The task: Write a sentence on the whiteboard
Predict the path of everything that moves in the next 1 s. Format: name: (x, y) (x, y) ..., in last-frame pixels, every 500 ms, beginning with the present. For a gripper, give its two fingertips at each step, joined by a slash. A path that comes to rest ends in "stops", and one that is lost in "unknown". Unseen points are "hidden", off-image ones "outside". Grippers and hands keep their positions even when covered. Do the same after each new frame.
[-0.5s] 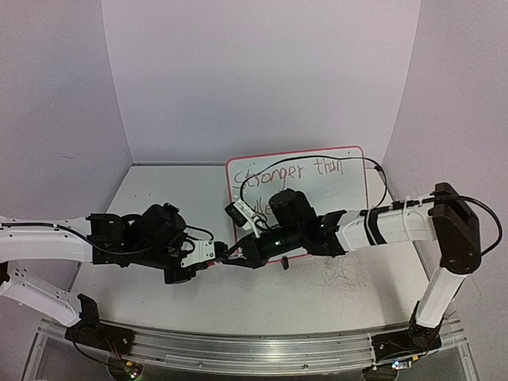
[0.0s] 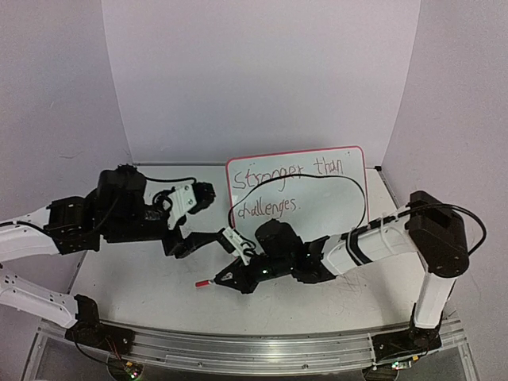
white marker with red cap: (221, 279) (214, 291) (212, 295)
left gripper: (202, 209)/(223, 234) (170, 167)/(194, 191) (141, 100)/(175, 101)
right gripper: (215, 277)/(215, 283) (211, 279)/(229, 294) (313, 133)/(323, 171)

